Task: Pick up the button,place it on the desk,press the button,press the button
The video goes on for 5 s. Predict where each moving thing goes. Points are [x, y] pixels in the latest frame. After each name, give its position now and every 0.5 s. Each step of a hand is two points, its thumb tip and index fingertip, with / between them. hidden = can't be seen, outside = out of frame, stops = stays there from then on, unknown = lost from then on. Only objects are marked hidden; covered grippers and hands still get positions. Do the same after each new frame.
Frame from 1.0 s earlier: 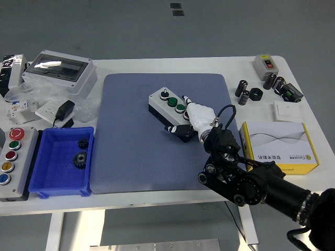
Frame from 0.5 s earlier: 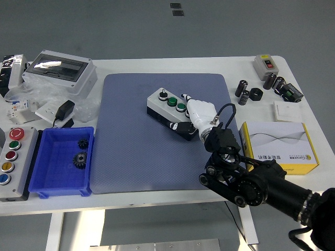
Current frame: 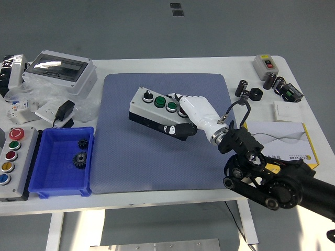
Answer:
grey push-button control box: [163, 113] [166, 143] [169, 142] [173, 140] [175, 139] [176, 140] stops
white and black robot hand: [164, 129]/[169, 95] [174, 157]/[162, 124] [176, 156]/[166, 124] [180, 154]/[169, 124] [181, 152]/[170, 122] [181, 152]/[171, 120] [181, 150]/[171, 117] [177, 144]/[170, 111] [207, 120]/[201, 83] [201, 147]/[191, 130] [197, 146]/[187, 131]

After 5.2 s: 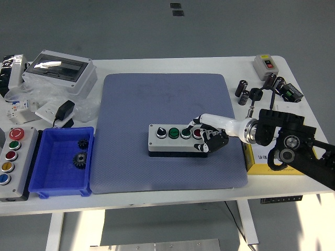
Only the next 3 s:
white and black robot hand: [195, 146]/[186, 131] [194, 136]/[185, 122] [202, 90]/[199, 72] [257, 52]/[265, 34] [289, 45]/[289, 28] [299, 47]/[280, 38] [297, 49]/[276, 42]

